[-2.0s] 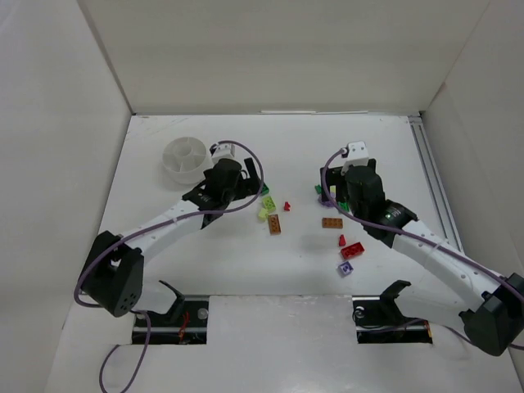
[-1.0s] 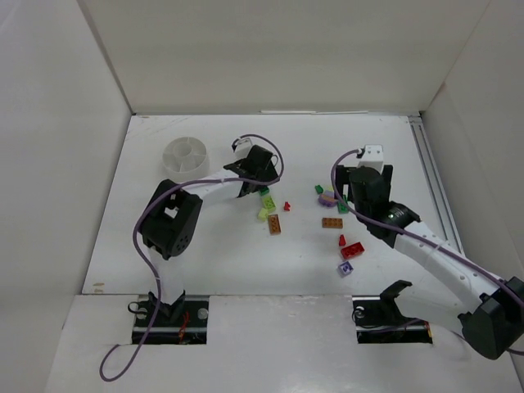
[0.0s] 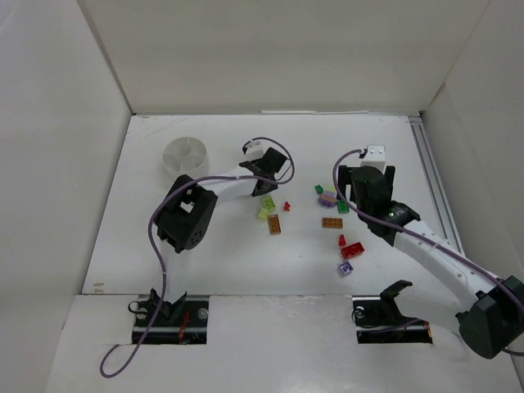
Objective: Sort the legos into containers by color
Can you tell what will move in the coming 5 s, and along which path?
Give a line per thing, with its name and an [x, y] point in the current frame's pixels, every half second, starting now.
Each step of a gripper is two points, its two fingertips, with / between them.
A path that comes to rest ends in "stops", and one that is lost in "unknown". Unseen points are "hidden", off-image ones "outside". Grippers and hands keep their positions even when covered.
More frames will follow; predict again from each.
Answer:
robot's left gripper: [260, 189]/[268, 187] [216, 149]/[224, 144] [192, 154]/[199, 148] [186, 165]/[197, 154] [184, 169]/[195, 158] [185, 167]/[189, 162] [182, 165]/[183, 164] [181, 164]/[182, 163] [193, 164]/[216, 147] [230, 188]/[255, 185] [234, 186]/[258, 184]
robot's right gripper: [346, 182]/[376, 182] [346, 184]/[376, 184] [343, 187]/[373, 186] [342, 189]/[371, 188] [340, 190]/[370, 188] [340, 190]/[369, 188] [340, 190]/[369, 188] [340, 190]/[370, 188] [336, 191]/[364, 187] [333, 206]/[357, 201] [341, 208]/[357, 205]

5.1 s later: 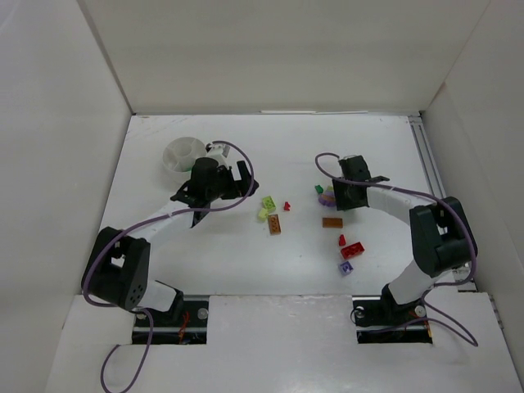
long green lego brick: hidden hidden [326, 182] [294, 192] [286, 186] [271, 176] hidden hidden hidden hidden hidden
robot's left gripper: [234, 186]/[258, 184] [233, 185]/[258, 184] [259, 179]/[278, 184] [276, 179]/[290, 185] [286, 181]/[287, 182] [263, 169]/[265, 169] [177, 161]/[180, 159] [173, 160]/[175, 158] [171, 165]/[182, 151] [178, 161]/[203, 142] [182, 160]/[209, 144]
robot's right gripper: [341, 206]/[355, 204] [339, 206]/[347, 204] [319, 188]/[327, 183] [292, 199]/[297, 191] [290, 197]/[296, 189] [288, 195]/[308, 174] [321, 179]/[347, 168] [327, 177]/[354, 167] [327, 178]/[354, 169] [314, 187]/[334, 175] [313, 191]/[327, 180]

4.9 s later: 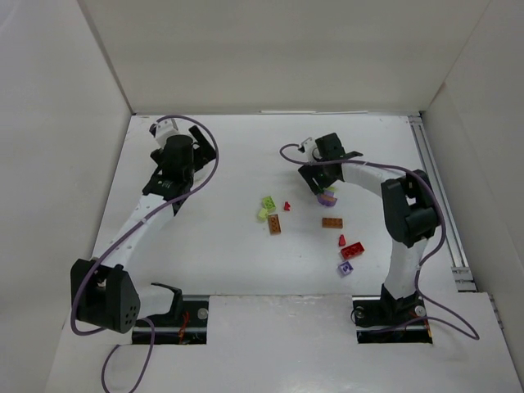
small green lego piece: hidden hidden hidden hidden [276, 178] [275, 181] [273, 181] [234, 162] hidden hidden hidden
robot's left gripper: [182, 160]/[209, 145] [180, 158]/[207, 143] [196, 162]/[222, 151] [249, 170]/[266, 171] [264, 176]/[274, 179] [270, 179]/[274, 180] [272, 178]/[274, 178] [233, 159]/[236, 159] [189, 155]/[191, 153] [184, 159]/[187, 157] [182, 158]/[187, 155]
robot's right gripper: [313, 190]/[327, 179] [319, 190]/[321, 188] [308, 180]/[311, 177] [277, 188]/[279, 184] [273, 182]/[275, 178] [272, 184]/[273, 180] [271, 185]/[274, 178] [267, 190]/[280, 165] [286, 183]/[303, 162] [293, 187]/[311, 167] [295, 191]/[313, 171]

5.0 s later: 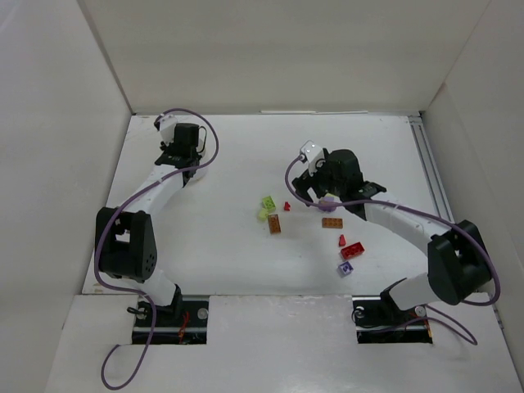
robot's left gripper: [182, 158]/[187, 155] [194, 156]/[222, 146] [234, 183]/[258, 183] [253, 206]/[268, 208] [256, 207]/[268, 209] [260, 213]/[269, 214] [249, 198]/[255, 198] [192, 152]/[197, 150] [164, 153]/[169, 149] [164, 154]/[170, 149] [159, 158]/[181, 141]
robot's right gripper: [295, 191]/[313, 171] [304, 192]/[326, 177] [319, 208]/[343, 200] [322, 209]/[347, 200] [325, 208]/[349, 200] [325, 210]/[350, 201] [325, 208]/[350, 199] [327, 187]/[353, 178] [327, 183]/[352, 175] stops

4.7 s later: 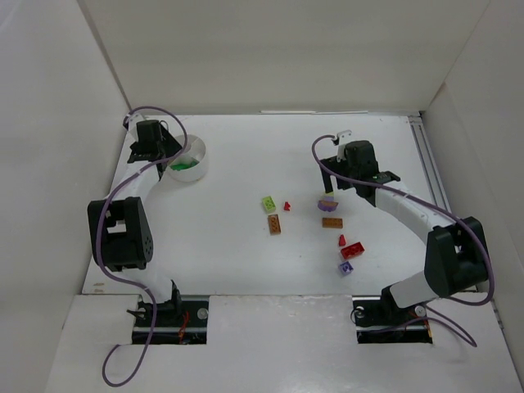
lime rectangular lego brick: [269, 204] [269, 204] [269, 204] [269, 204] [267, 201] [264, 195] hidden hidden [171, 156] stops
robot's left gripper: [160, 157]/[173, 146] [189, 148]/[215, 136] [242, 190]/[268, 182] [258, 202]/[281, 194] [265, 204]/[277, 201] [256, 193]/[264, 190] [179, 140]/[186, 134] [162, 147]/[169, 142] [159, 150]/[167, 144] [158, 154]/[171, 144] [174, 145]/[199, 130]
robot's right gripper: [325, 181]/[350, 173] [328, 183]/[354, 176] [334, 191]/[361, 185] [338, 195]/[365, 190] [339, 195]/[366, 190] [339, 195]/[366, 190] [336, 190]/[363, 182] [334, 187]/[360, 178] [333, 184]/[359, 175] [331, 184]/[357, 175] [332, 192]/[358, 185]

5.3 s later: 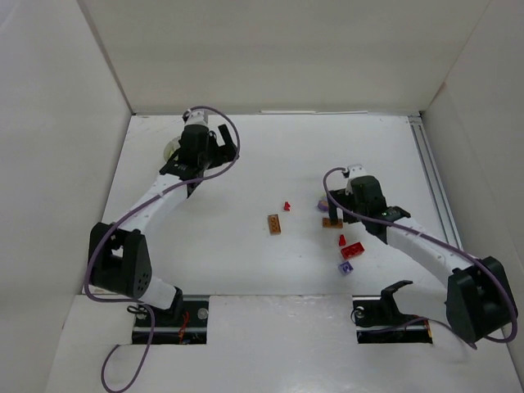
lime and lavender lego stack: [327, 196] [327, 196] hidden hidden hidden [303, 193] [294, 202] [292, 202] [288, 198] [279, 192] hidden
purple curved lego piece: [327, 205] [327, 205] [327, 205] [327, 205] hidden hidden [302, 208] [300, 209] [300, 207] [302, 206] [277, 177]
robot's left gripper: [209, 156]/[236, 148] [231, 168]/[258, 165] [234, 171]/[261, 168] [234, 171]/[261, 168] [233, 171]/[260, 168] [255, 184]/[275, 187] [279, 192]/[287, 200] [285, 199]/[292, 204] [287, 199]/[290, 201] [274, 190]/[277, 192] [238, 179]/[245, 177]
robot's right gripper: [330, 213]/[355, 207] [322, 225]/[347, 220] [317, 211]/[343, 212] [315, 203]/[339, 207] [320, 203]/[338, 206] [300, 206]/[315, 192] [291, 217]/[300, 197] [288, 217]/[297, 197] [290, 215]/[299, 195] [293, 211]/[303, 192] [280, 197]/[290, 178]

